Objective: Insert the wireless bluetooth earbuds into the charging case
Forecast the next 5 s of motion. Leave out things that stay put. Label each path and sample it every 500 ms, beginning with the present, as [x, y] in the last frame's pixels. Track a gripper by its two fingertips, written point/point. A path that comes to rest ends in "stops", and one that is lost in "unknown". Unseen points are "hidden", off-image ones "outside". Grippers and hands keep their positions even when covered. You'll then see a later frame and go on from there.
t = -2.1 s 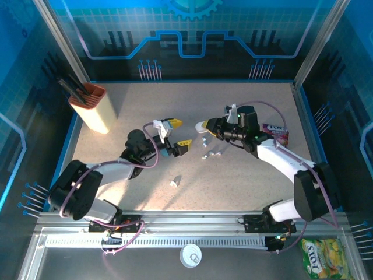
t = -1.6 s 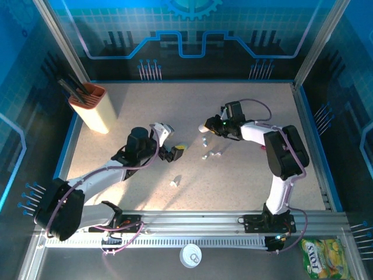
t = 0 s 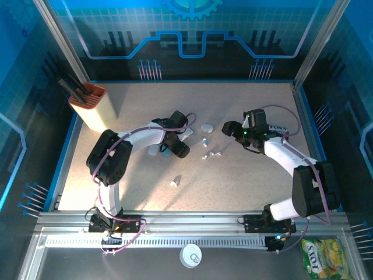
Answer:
mint green charging case: hidden hidden hidden [194, 143] [195, 142] [195, 142] [198, 140] [203, 133] [205, 127] stops
robot's left gripper: [175, 145]/[184, 154] [176, 148]/[182, 153] [178, 149]/[182, 154] [191, 144]/[194, 151] [194, 142]/[197, 149] [194, 142]/[196, 150] [192, 139]/[198, 155] [196, 127]/[203, 144] [200, 124]/[205, 140] [204, 126]/[206, 137] [204, 126]/[206, 137]
robot's right gripper: [224, 129]/[235, 136] [225, 127]/[236, 134] [223, 130]/[233, 136] [204, 142]/[213, 145] [197, 143]/[202, 144] [197, 142]/[201, 144] [199, 139]/[202, 140] [208, 133]/[209, 135] [210, 126]/[209, 129] stops

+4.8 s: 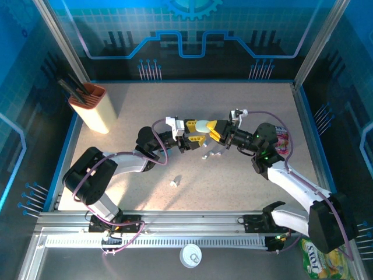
mint green charging case: [203, 127] [202, 127] [201, 128] [200, 128] [200, 129] [200, 129] [201, 136] [200, 138] [200, 138] [200, 137] [194, 135]
robot's left gripper: [204, 126]/[206, 137] [204, 125]/[206, 137] [204, 125]/[206, 135] [204, 125]/[206, 136] [205, 126]/[207, 137] [205, 128]/[206, 136] [204, 135]/[205, 142] [203, 138]/[204, 145] [203, 138]/[204, 145] [203, 138]/[204, 146] [196, 135]/[197, 143]
robot's right gripper: [208, 125]/[208, 128] [208, 126]/[207, 128] [206, 127]/[206, 130] [206, 127]/[205, 130] [206, 128]/[205, 130] [206, 128]/[205, 131] [214, 125]/[221, 127] [198, 140]/[213, 123] [200, 140]/[215, 123] [204, 131]/[220, 116] [219, 126]/[234, 120]

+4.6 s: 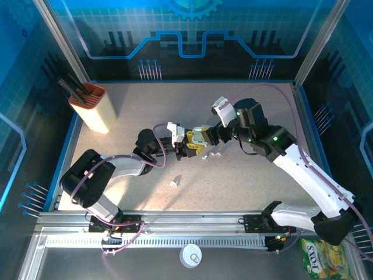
mint green charging case: [200, 136] [193, 134] [185, 132] [181, 131] stops
pinkish white earbud: [219, 154] [219, 154] [219, 154] [219, 154] [219, 154] [219, 158] [218, 162] stops
robot's left gripper: [203, 138]/[204, 146] [193, 134]/[195, 141] [186, 132]/[188, 139] stops
robot's right gripper: [204, 130]/[221, 115] [220, 130]/[235, 126] [210, 149]/[220, 151] [203, 144]/[213, 146] [201, 147]/[212, 148] [203, 154]/[214, 154] [202, 156]/[212, 156] [201, 148]/[211, 149] [204, 152]/[211, 153] [205, 154]/[210, 155] [207, 155]/[211, 156]

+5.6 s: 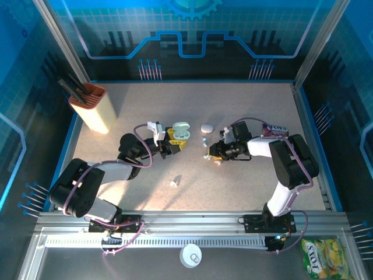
mint green charging case: [181, 131] [181, 131] [181, 131] [181, 131] [181, 131] [181, 131] [183, 133] [184, 135] [186, 136] [188, 138] [189, 139]
mint green earbud 1: [209, 157] [209, 157] [208, 157] [208, 158] [207, 158] [207, 158] hidden hidden hidden hidden [193, 142]
robot's left gripper: [184, 133]/[186, 140] [184, 133]/[186, 140] [184, 133]/[186, 140] [184, 133]/[186, 140] [184, 133]/[186, 140] [184, 133]/[186, 140] [185, 134]/[187, 141] [184, 136]/[187, 143] [187, 139]/[189, 145] [190, 140]/[192, 147] [191, 142]/[192, 149]
robot's right gripper: [209, 154]/[212, 156] [209, 154]/[212, 156] [209, 155]/[212, 156] [208, 155]/[211, 156] [205, 158]/[208, 159] [206, 158]/[208, 159] [221, 150]/[224, 150] [228, 151]/[231, 150] [224, 146]/[227, 146] [204, 143]/[207, 141] [194, 141]/[196, 139]

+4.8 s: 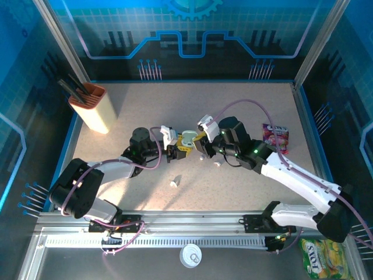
mint green charging case: [189, 139] [189, 139] [189, 139] [187, 138] [181, 133] [179, 133] [177, 132] [177, 132] [169, 127] [154, 118] [152, 117]
mint green earbud 1: [193, 142] [192, 142] [191, 142] [190, 141] [184, 137] [182, 136] [181, 135] [180, 135] [173, 130] [158, 120] [156, 119]
robot's left gripper: [191, 141]/[192, 148] [190, 141]/[192, 148] [190, 141]/[192, 148] [188, 140]/[190, 147] [183, 136]/[185, 142] [180, 135]/[183, 141] [179, 134]/[182, 140] [179, 134]/[182, 140] [170, 129]/[174, 134] [155, 120]/[160, 125] [153, 120]/[158, 124]
robot's right gripper: [195, 141]/[197, 139] [195, 141]/[197, 139] [192, 144]/[197, 139] [207, 140]/[214, 137] [203, 156]/[209, 157] [201, 159]/[205, 160] [205, 155]/[209, 156] [204, 155]/[210, 156] [203, 153]/[210, 151] [202, 154]/[206, 148] [204, 157]/[207, 152]

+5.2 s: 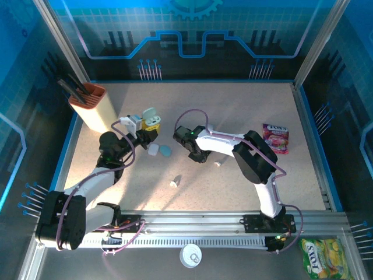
mint green charging case: [152, 117] [152, 117] [160, 121] [173, 124] [187, 126] [193, 129] stops
mint green earbud 1: [156, 119] [156, 119] [164, 124] [177, 126] [191, 128] hidden hidden hidden hidden [195, 130] hidden
robot's left gripper: [153, 120]/[158, 124] [153, 120]/[158, 124] [159, 123]/[163, 127] [175, 126]/[179, 131] [188, 127]/[192, 133] [194, 130]/[197, 137] [195, 129]/[198, 136] [194, 128]/[198, 135] [194, 128]/[197, 135] stops
robot's right gripper: [204, 156]/[207, 152] [206, 154]/[208, 152] [209, 155]/[212, 154] [207, 143]/[210, 143] [201, 132]/[203, 131] [192, 129]/[194, 129] [189, 129]/[192, 129] [189, 130]/[192, 129] [190, 130]/[196, 129] [187, 114]/[191, 113] [195, 120]/[201, 120]

